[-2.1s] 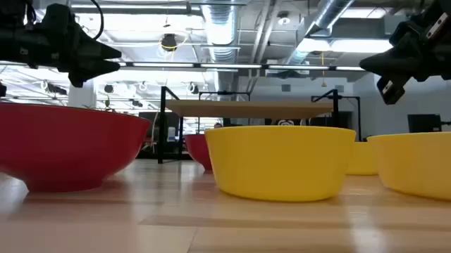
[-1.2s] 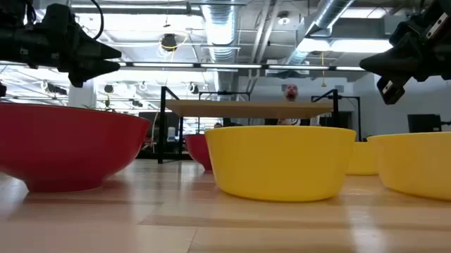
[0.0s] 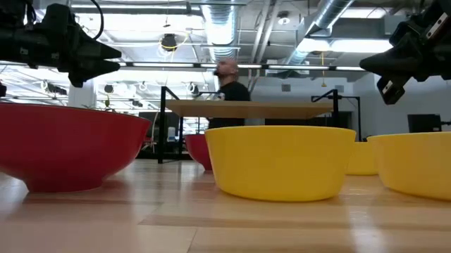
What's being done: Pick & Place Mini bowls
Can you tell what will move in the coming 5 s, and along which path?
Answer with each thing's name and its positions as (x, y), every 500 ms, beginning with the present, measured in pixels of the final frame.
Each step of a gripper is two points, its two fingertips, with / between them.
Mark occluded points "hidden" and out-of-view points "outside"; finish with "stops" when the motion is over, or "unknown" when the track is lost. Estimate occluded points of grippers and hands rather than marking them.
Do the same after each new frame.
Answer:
robot's left gripper: (122, 67)/(121, 56) (122, 64)/(121, 53) (122, 61)/(120, 48) (121, 40)/(115, 20) (154, 40)/(154, 21) (127, 68)/(135, 52) (129, 63)/(137, 44) (130, 69)/(138, 53) (103, 105)/(118, 91) (76, 115)/(90, 106) (59, 125)/(72, 119)

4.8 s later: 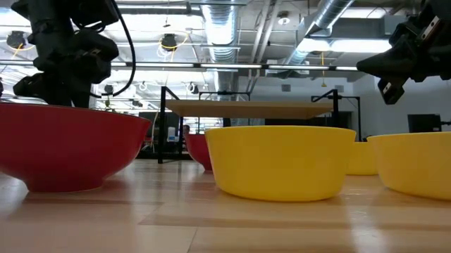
small red bowl with floral interior: hidden hidden hidden hidden hidden hidden hidden (122, 127) (146, 99) (185, 53) (220, 16)
robot's left gripper: (69, 123)/(81, 115) (60, 127)/(72, 122) (54, 140)/(66, 137) (59, 140)/(71, 137) (62, 139)/(66, 139) (65, 137)/(66, 137) (77, 113)/(77, 113) (83, 112)/(83, 111) (122, 94)/(122, 94) (167, 56)/(167, 56) (200, 16)/(200, 16)
robot's right gripper: (358, 68)/(358, 68) (358, 68)/(358, 68) (358, 68)/(358, 68) (358, 68)/(358, 68) (358, 68)/(358, 68) (358, 68)/(358, 68) (358, 67)/(358, 67) (357, 61)/(357, 61) (356, 44)/(356, 44) outside outside

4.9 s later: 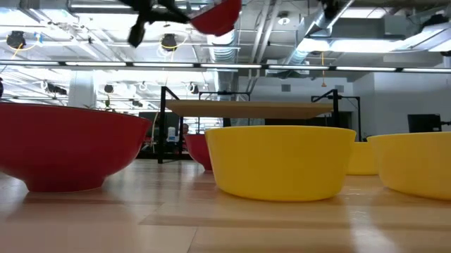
small red bowl with floral interior: (216, 15) (233, 17) (246, 19) (246, 20) (245, 21) (246, 22) (246, 23) (248, 27) (250, 35) (259, 54) (263, 84)
robot's left gripper: (192, 21)/(192, 21) (216, 20)/(216, 19) (227, 17)/(227, 17) (224, 18)/(225, 18) (225, 18)/(225, 18) (224, 18)/(225, 18) (225, 18)/(225, 18) (226, 17)/(226, 17) (227, 15)/(230, 12) (228, 14)/(231, 12) (227, 11)/(230, 8)
robot's right gripper: outside outside outside/(284, 0) (272, 7)/(277, 11) (266, 14)/(271, 18) (266, 18)/(270, 20) (267, 19)/(268, 19) (268, 20)/(268, 20) (268, 25)/(268, 25) (272, 35)/(272, 35) (269, 74)/(269, 74)

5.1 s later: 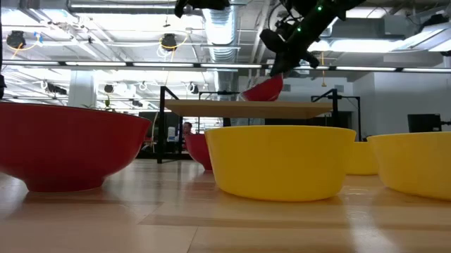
robot's left gripper: (226, 8)/(229, 5) (222, 8)/(225, 5) (209, 33)/(212, 31) (190, 52)/(192, 51) (188, 52)/(191, 51) (182, 69)/(184, 68) (148, 46)/(150, 43) (146, 52)/(148, 49) stops
robot's right gripper: (271, 76)/(271, 76) (283, 87)/(283, 87) (278, 59)/(278, 59) (288, 61)/(293, 67) (298, 66)/(305, 71) (296, 83)/(302, 88) (287, 86)/(293, 91) (285, 83)/(290, 88) (288, 84)/(293, 90) stops

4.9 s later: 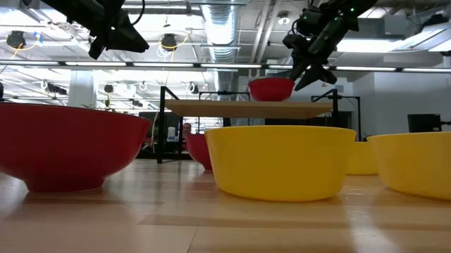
small red bowl with floral interior: (271, 90) (271, 90) (271, 90) (271, 90) (273, 89) (277, 88) (280, 89) stops
robot's right gripper: (289, 85)/(294, 90) (288, 85)/(294, 90) (284, 89)/(289, 94) (283, 92)/(287, 96) (285, 94)/(286, 95) (286, 95)/(287, 96) (291, 90)/(292, 91) (293, 93)/(294, 93) (289, 97)/(290, 98) stops

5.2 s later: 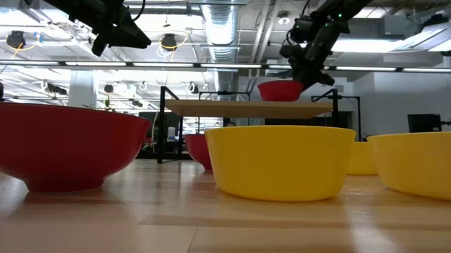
robot's left gripper: (149, 47)/(151, 44) (149, 47)/(151, 44) (148, 49)/(150, 46) (144, 39)/(144, 34) (138, 32)/(137, 25) (95, 73)/(97, 65) (64, 103)/(72, 96) (84, 95)/(91, 87) (78, 103)/(85, 96) (82, 97)/(91, 90) (123, 32)/(132, 25)
robot's right gripper: (291, 93)/(294, 95) (289, 78)/(292, 80) (291, 43)/(292, 46) (301, 14)/(301, 18) (314, 10)/(313, 15) (333, 7)/(332, 13) outside/(358, 5) (374, 10)/(371, 16) stops

